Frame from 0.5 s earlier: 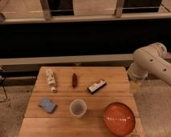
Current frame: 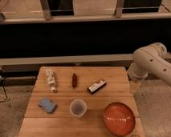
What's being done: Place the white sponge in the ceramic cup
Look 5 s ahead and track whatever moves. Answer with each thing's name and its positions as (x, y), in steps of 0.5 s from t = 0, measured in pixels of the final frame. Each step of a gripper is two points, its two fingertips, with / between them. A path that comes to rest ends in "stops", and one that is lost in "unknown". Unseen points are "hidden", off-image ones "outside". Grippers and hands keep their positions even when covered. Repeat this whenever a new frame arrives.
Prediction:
robot's right gripper: (132, 99)/(127, 80) (132, 99)/(127, 80) (132, 99)/(127, 80) (125, 97)/(119, 77) (118, 94)/(113, 75) (112, 92)/(105, 74) (106, 90)/(98, 73) (99, 87)/(89, 71) (96, 86)/(85, 71) (92, 86)/(79, 72) (88, 86)/(73, 74)

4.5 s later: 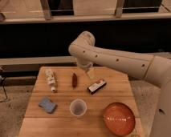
robot's right gripper: (92, 86)/(79, 72) (88, 86)/(73, 74) (81, 87)/(66, 76) (75, 88)/(60, 78) (72, 89)/(55, 80) (68, 91)/(51, 83) (64, 93)/(48, 86) (62, 95)/(45, 89) (60, 97)/(43, 91) (59, 100)/(41, 95) (57, 101)/(39, 98)

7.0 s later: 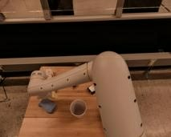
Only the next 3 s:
blue-gray sponge: (48, 105) (48, 104) (49, 103) (49, 102) (50, 101) (50, 100) (50, 99)
robot's right gripper: (55, 105)/(36, 106) (54, 108)/(34, 112) (53, 109)/(35, 115) (48, 112)/(41, 114) (45, 109)/(44, 110) (46, 107)/(44, 107) (47, 104)/(46, 104)

